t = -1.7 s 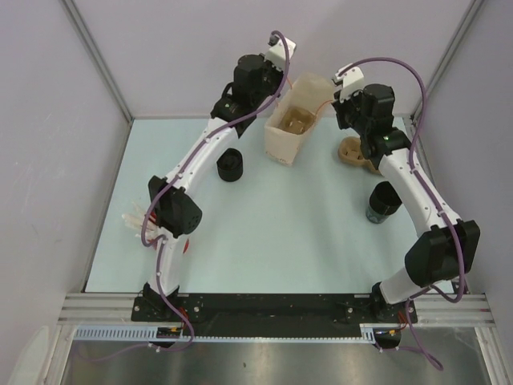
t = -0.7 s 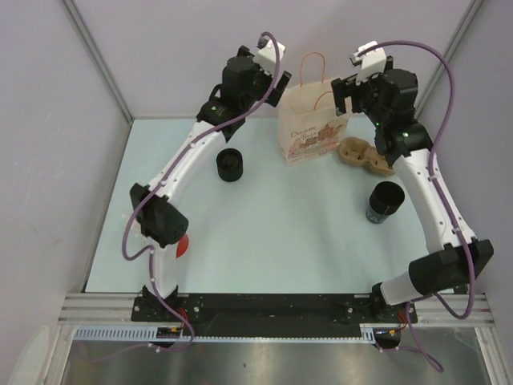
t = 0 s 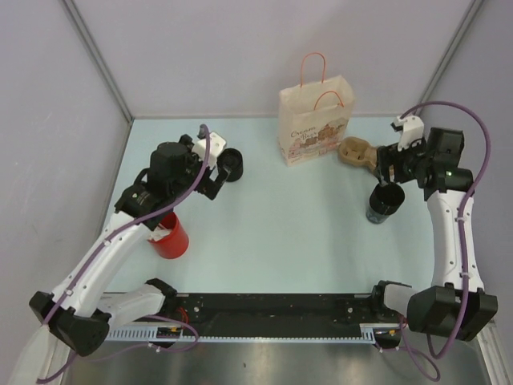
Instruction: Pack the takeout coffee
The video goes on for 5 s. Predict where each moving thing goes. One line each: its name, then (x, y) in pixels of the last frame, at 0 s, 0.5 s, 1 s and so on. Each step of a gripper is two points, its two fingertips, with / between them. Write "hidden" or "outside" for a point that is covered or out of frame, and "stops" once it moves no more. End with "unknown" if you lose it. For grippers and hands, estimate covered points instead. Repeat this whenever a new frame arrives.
robot's left gripper: (198, 158)/(223, 177) (217, 175)/(236, 195) (221, 177)/(240, 197) stops
robot's right gripper: (375, 172)/(399, 163) (364, 180)/(374, 176) (373, 180)/(381, 177) (372, 190)/(377, 188) (372, 194)/(377, 192) (373, 194)/(376, 193) (375, 194)/(376, 194) (376, 193)/(377, 193) (378, 193)/(378, 193) (377, 190)/(377, 190) (381, 185)/(381, 185)

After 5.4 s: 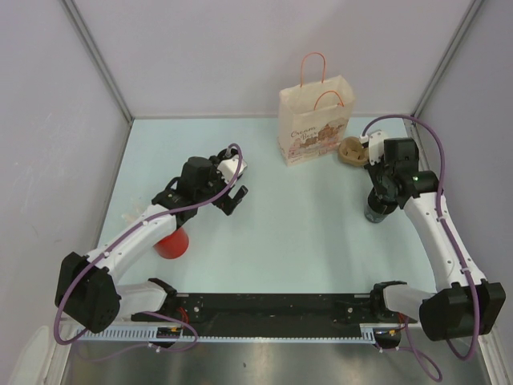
black coffee cup: (382, 198) (382, 198) (381, 197) (380, 196) (378, 195) hidden hidden hidden (325, 177) (328, 174) (329, 173)
robot's left gripper: (222, 180)/(241, 199) (222, 180)/(241, 199) (222, 180)/(241, 199) (221, 180)/(240, 199) (222, 180)/(241, 199) (220, 179)/(239, 198) (215, 177)/(235, 195) (201, 168)/(223, 184) (193, 165)/(217, 180) (194, 171)/(218, 186) (195, 174)/(218, 189)
robot's right gripper: (380, 183)/(380, 183) (382, 178)/(382, 178) (386, 174)/(386, 174) (393, 169)/(393, 169) (387, 164)/(387, 164) (363, 158)/(363, 158) (333, 162)/(333, 162) (316, 173)/(316, 173) (314, 176)/(315, 175) (333, 151)/(349, 138) (331, 168)/(341, 159)

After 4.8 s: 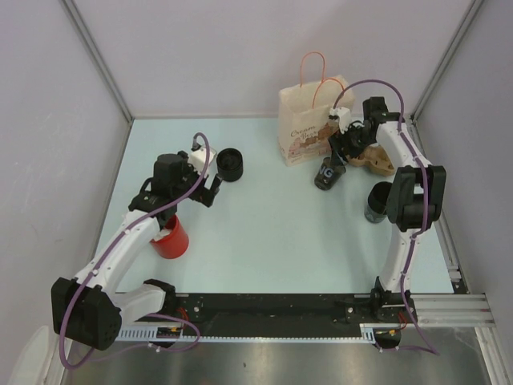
black coffee cup: (329, 173) (329, 173) (329, 173) (326, 175) (325, 177) (322, 178) (300, 191) (288, 202) (280, 210) (278, 212) (277, 213)
robot's left gripper: (195, 174)/(218, 189) (195, 174)/(218, 189) (195, 175)/(218, 190) (195, 175)/(218, 189) (195, 174)/(218, 189) (195, 173)/(218, 188) (186, 171)/(211, 183) stops
robot's right gripper: (331, 165)/(343, 154) (334, 168)/(344, 159) (333, 170)/(341, 162) (334, 168)/(336, 167) (334, 172)/(334, 172) (332, 172)/(332, 172) (299, 191)/(299, 191) (282, 209)/(282, 209) (278, 212)/(278, 212) (275, 215)/(275, 215) (273, 221)/(274, 215)

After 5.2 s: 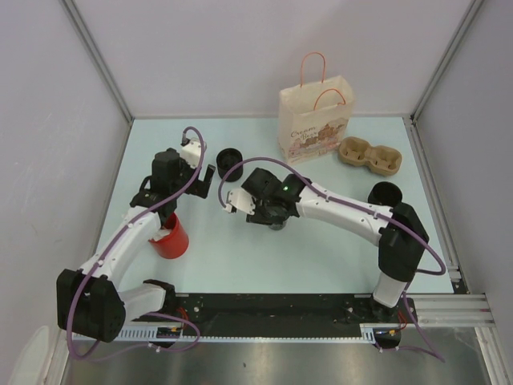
robot's left gripper: (183, 170)/(208, 180) (187, 170)/(212, 181) (201, 145)/(224, 156) (208, 143)/(226, 154) (221, 136)/(235, 150) (224, 137)/(234, 150) (222, 143)/(230, 154) (222, 146)/(227, 153) (222, 150)/(226, 155) (224, 153)/(224, 153) (225, 148)/(225, 148)
robot's right gripper: (273, 221)/(274, 211) (286, 193)/(295, 174) (288, 196)/(297, 179) (287, 198)/(296, 182) (287, 199)/(296, 182) (287, 198)/(296, 182) (287, 200)/(295, 183) stops

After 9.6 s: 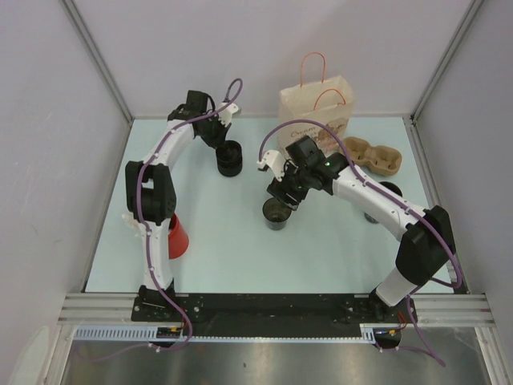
black cup lid: (228, 151) (226, 148) (222, 159) (226, 192) (230, 202) (230, 199) (231, 198) (243, 201) (260, 206) (266, 211) (268, 217)
robot's left gripper: (224, 144)/(224, 145) (224, 145)/(225, 146) (220, 146)/(220, 146) (223, 184)/(223, 184) (234, 206)/(234, 206) (239, 206)/(239, 206) (241, 207)/(241, 207) (240, 200)/(241, 209) (225, 156)/(232, 179) (250, 180)/(245, 207) (260, 195)/(255, 212)
robot's right gripper: (282, 206)/(289, 190) (281, 206)/(288, 190) (279, 208)/(285, 186) (268, 211)/(267, 178) (253, 227)/(246, 197) (245, 224)/(241, 195) (244, 222)/(242, 207) (247, 221)/(247, 219) (268, 205)/(267, 202) (274, 221)/(273, 219) (273, 225)/(272, 222)

